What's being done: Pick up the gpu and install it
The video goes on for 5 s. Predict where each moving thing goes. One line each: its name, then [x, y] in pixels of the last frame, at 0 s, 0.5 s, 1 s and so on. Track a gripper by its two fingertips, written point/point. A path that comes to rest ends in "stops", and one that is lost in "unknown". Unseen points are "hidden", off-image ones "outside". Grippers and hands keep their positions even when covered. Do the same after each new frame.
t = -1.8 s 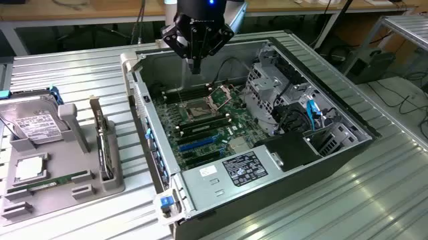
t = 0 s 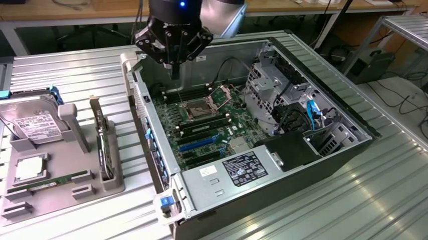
gripper: [179, 76]/[178, 76] [162, 80]/[162, 80] [148, 83]/[148, 83] [136, 87]/[135, 87] [123, 93]/[122, 93] [107, 100]/[107, 100] [95, 106]/[94, 106] stops

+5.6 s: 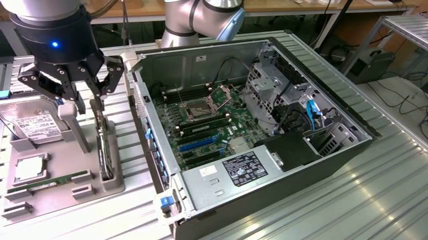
gripper: [101, 107]/[85, 110] [102, 114]/[86, 116] [99, 121]/[84, 124] [100, 126]/[84, 129] [103, 130]/[88, 133] [106, 133]/[91, 136] [107, 136]/[93, 139] [108, 139]/[94, 142] [109, 142]/[95, 145] [110, 145]/[96, 147] [110, 147]/[97, 150]

